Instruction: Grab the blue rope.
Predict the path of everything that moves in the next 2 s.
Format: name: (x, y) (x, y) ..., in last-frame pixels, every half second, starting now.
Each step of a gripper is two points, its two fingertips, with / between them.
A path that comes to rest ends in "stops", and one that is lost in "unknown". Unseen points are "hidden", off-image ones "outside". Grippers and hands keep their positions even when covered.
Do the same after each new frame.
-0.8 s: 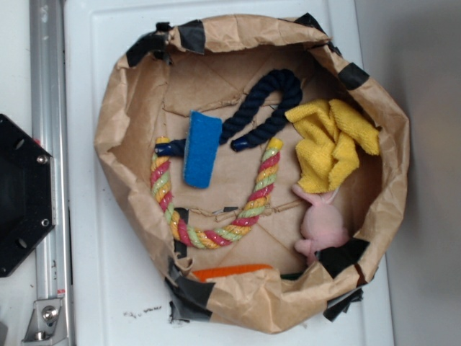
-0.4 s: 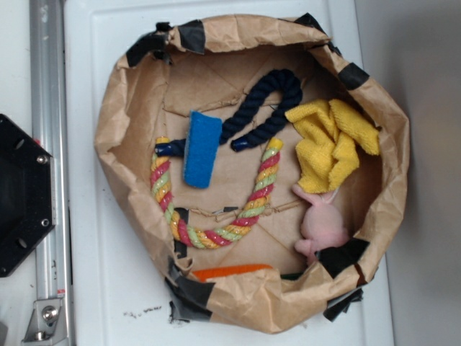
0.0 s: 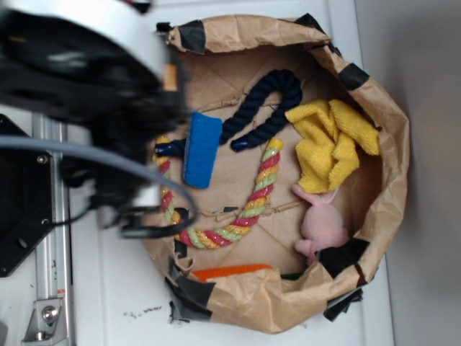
dark blue rope: (251, 118) (250, 117) (247, 114) (251, 104) (242, 101)
blue sponge: (202, 150) (202, 149) (197, 145) (208, 138) (196, 137)
black robot gripper: (108, 141)/(148, 144) (203, 134)/(244, 142) (209, 128)/(245, 138) (242, 120)/(275, 118) (234, 117)/(261, 109)

